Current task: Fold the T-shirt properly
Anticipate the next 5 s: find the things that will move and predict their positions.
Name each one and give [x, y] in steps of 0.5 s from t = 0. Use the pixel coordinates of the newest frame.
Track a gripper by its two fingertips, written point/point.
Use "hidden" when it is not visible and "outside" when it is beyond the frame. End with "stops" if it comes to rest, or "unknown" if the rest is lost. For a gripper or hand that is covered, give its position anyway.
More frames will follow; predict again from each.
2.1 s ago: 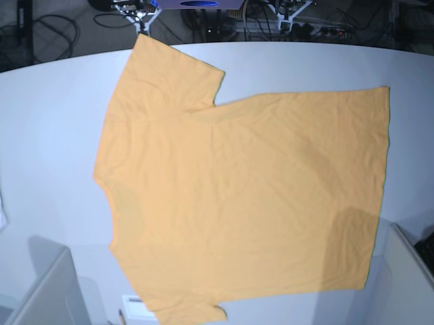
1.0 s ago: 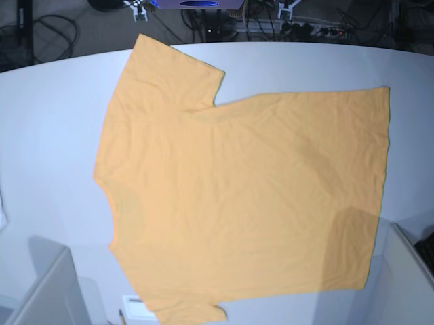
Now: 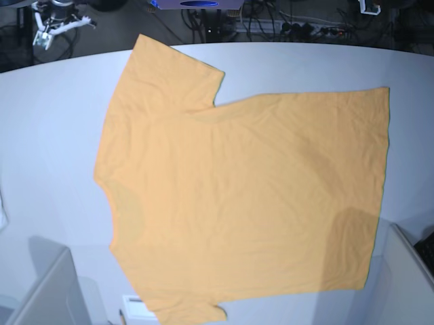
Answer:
orange T-shirt: [236, 186] [236, 186] [236, 186] [236, 186] [236, 186] [236, 186] [236, 186] [236, 181] [235, 173] [234, 175] [233, 183]
robot's left gripper: [359, 25]/[359, 25] [362, 50]/[362, 50] [382, 61]/[358, 67] [414, 67]/[397, 77] [396, 69]/[381, 80] [395, 84]/[384, 97] [382, 96]/[375, 103] [376, 96]/[376, 97] [385, 90]/[384, 90] [386, 102]/[386, 102] [387, 123]/[386, 123]
robot's right gripper: [51, 39]/[51, 39] [86, 95]/[86, 95] [110, 103]/[99, 95] [137, 101]/[126, 94] [129, 86]/[129, 86] [129, 86]/[129, 86] [129, 86]/[129, 86] [128, 86]/[128, 86] [115, 70]/[115, 70] [113, 92]/[112, 91] [119, 130]/[119, 129]

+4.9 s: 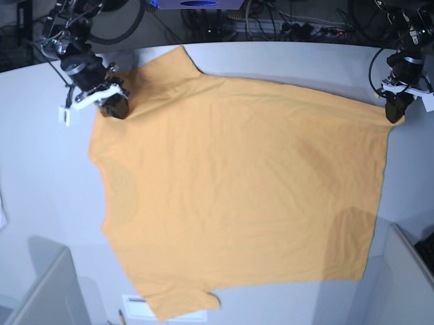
orange T-shirt: [233, 181] [234, 194] [236, 202] [237, 206] [237, 208] [237, 209] stops
robot's left gripper: [391, 121]/[391, 121] [383, 134]/[383, 135] [388, 146]/[387, 147] [383, 158]/[383, 158] [382, 162]/[382, 163] [385, 168]/[385, 169] [387, 170]/[387, 171] [397, 172]/[383, 191] [410, 133]/[393, 148] [399, 119]/[387, 136] [394, 131]/[385, 148]
robot's right gripper: [118, 120]/[118, 120] [117, 158]/[117, 158] [115, 178]/[115, 178] [122, 192]/[122, 192] [125, 197]/[125, 197] [131, 203]/[130, 203] [132, 209]/[132, 209] [123, 218]/[116, 209] [95, 153]/[90, 141] [102, 154]/[96, 138] [104, 166]/[98, 151]

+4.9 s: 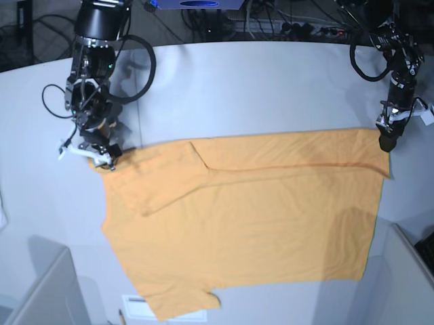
orange T-shirt: [238, 211] [238, 211] [239, 210] [240, 209] [239, 198] [235, 172] [232, 150] [232, 146] [231, 143] stops
robot's left gripper: [395, 129]/[386, 148] [392, 134]/[385, 144] [391, 138]/[384, 148] [386, 140]/[385, 141] [391, 123]/[391, 123] [396, 99]/[395, 100] [388, 77]/[387, 77] [388, 74]/[387, 75] [388, 71]/[387, 72] [410, 65]/[390, 76] [426, 113]/[408, 118]
robot's right gripper: [104, 166]/[98, 150] [100, 166]/[94, 150] [103, 171]/[97, 155] [105, 160]/[104, 160] [104, 145]/[104, 145] [96, 112]/[96, 111] [85, 89]/[84, 88] [89, 77]/[88, 76] [89, 74]/[88, 73] [72, 77]/[67, 65] [50, 138]/[45, 126]

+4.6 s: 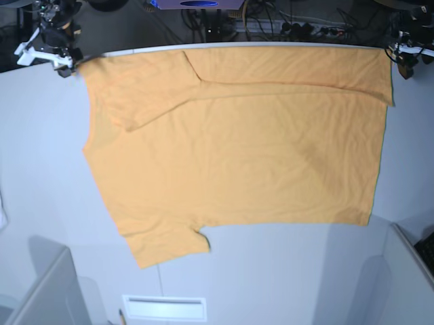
robot's left gripper: [424, 65]/[405, 77] [416, 119]/[408, 121] [388, 114]/[388, 114] [410, 102]/[410, 102] [410, 100]/[410, 100] [409, 106]/[409, 106] [419, 158]/[393, 167] [396, 203]/[376, 216] [381, 211]/[360, 224] [374, 211]/[352, 222] [365, 211]/[364, 212]
robot's right gripper: [61, 77]/[57, 65] [47, 154]/[42, 141] [79, 216]/[71, 206] [112, 230]/[97, 221] [130, 230]/[113, 223] [118, 223]/[117, 222] stops

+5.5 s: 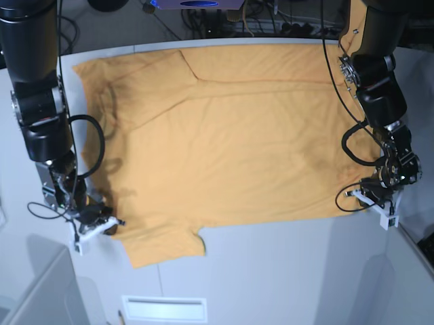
orange T-shirt: [229, 141] [227, 141] [224, 133] [224, 124] [225, 116] [226, 111] [226, 108] [227, 106] [227, 103] stops
robot's left gripper: [361, 204]/[360, 204] [368, 206]/[367, 206] [376, 183]/[375, 183] [381, 173]/[380, 173] [385, 156]/[384, 156] [384, 146]/[383, 146] [383, 138]/[382, 138] [381, 122]/[380, 122] [379, 110]/[378, 110] [377, 105]/[376, 105] [376, 99]/[375, 99]
robot's right gripper: [111, 235]/[110, 235] [109, 233]/[109, 233] [106, 215]/[105, 215] [95, 201]/[95, 201] [83, 195]/[82, 195] [77, 173]/[76, 173] [68, 163]/[68, 163] [70, 143]/[70, 142] [72, 125]/[72, 125] [73, 117]/[72, 117] [73, 117]/[72, 116]

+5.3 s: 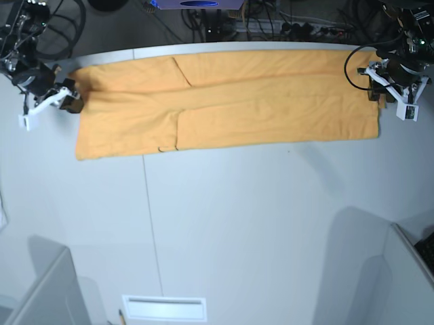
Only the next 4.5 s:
orange T-shirt: [227, 102] [227, 102] [227, 103] [227, 121] [228, 139] [229, 142] [229, 142] [229, 142] [231, 141] [249, 139]
robot's left gripper: [383, 100]/[368, 98] [367, 112]/[362, 112] [359, 97]/[359, 97] [356, 142]/[355, 142] [400, 135]/[400, 135] [409, 118]/[395, 121] [396, 134]/[370, 139] [373, 150]/[350, 155] [364, 146]/[362, 147] [394, 144]/[392, 144]
robot's right gripper: [76, 116]/[69, 112] [87, 123]/[87, 123] [94, 111]/[94, 111] [87, 163]/[87, 163] [87, 188]/[87, 188] [105, 149]/[105, 149] [108, 143]/[108, 143] [109, 143]/[109, 143] [109, 142]/[109, 142] [108, 139]/[108, 139]

